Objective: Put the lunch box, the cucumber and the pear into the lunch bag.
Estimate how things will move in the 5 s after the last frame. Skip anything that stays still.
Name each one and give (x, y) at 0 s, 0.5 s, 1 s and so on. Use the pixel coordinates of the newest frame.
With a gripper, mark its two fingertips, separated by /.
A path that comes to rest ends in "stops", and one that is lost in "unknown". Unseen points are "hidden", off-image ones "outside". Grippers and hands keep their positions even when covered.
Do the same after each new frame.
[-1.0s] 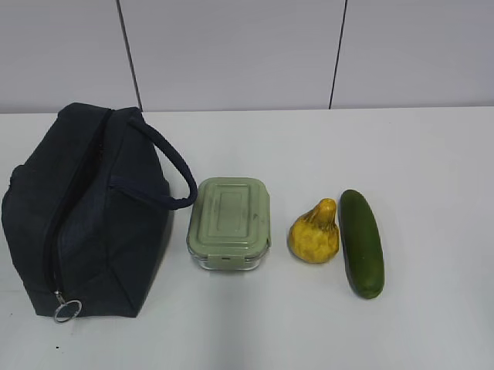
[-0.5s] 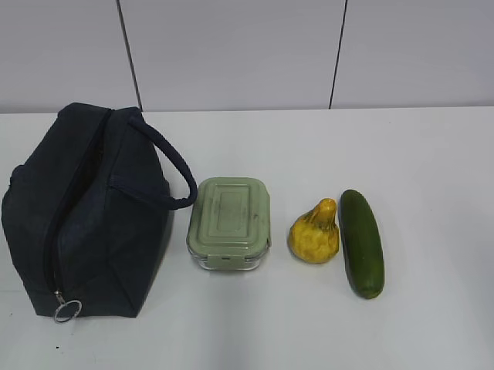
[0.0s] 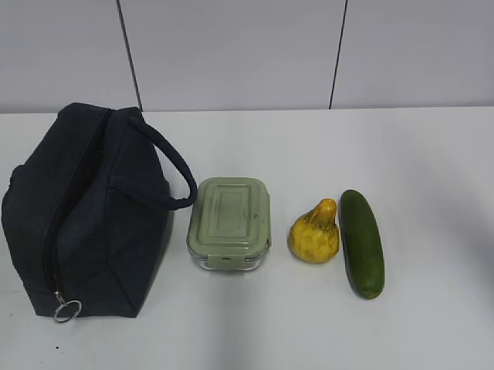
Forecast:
green cucumber: (362, 244) (362, 244) (362, 244) (364, 240) (369, 229) (347, 138) (323, 75) (286, 69) (244, 73) (193, 71) (111, 85)
robot's left gripper: outside outside outside outside outside outside outside outside outside outside/(19, 196) (24, 192)/(24, 192)
robot's right gripper: outside (383, 125)/(425, 124) (346, 198)/(382, 196) (339, 226)/(375, 224) (349, 220)/(372, 217) (328, 128)/(350, 126) (304, 52)/(328, 56) (271, 41)/(295, 47) (222, 55)/(248, 59) (184, 36)/(210, 47) (80, 44)/(110, 61)

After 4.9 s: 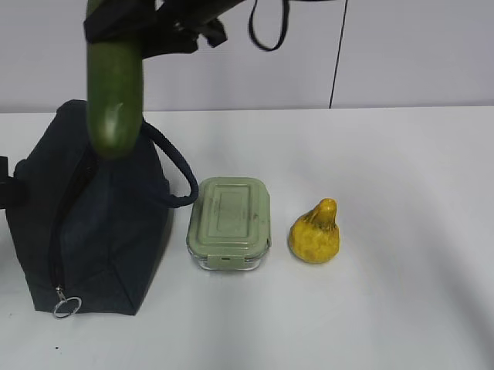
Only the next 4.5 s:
green cucumber: (115, 76) (94, 134) (108, 178) hidden hidden hidden hidden hidden hidden hidden
robot's left gripper: (22, 195)/(22, 195) (26, 186)/(26, 186) (25, 185)/(25, 185) (25, 184)/(25, 184) stops
robot's right gripper: (95, 32)/(124, 50) (85, 103)/(109, 116) (93, 135)/(131, 147) (136, 94)/(171, 98) (206, 64)/(239, 60) (283, 54)/(319, 40) (321, 152)/(354, 135) (314, 197)/(345, 181) (309, 225)/(336, 209) (313, 224)/(327, 216)

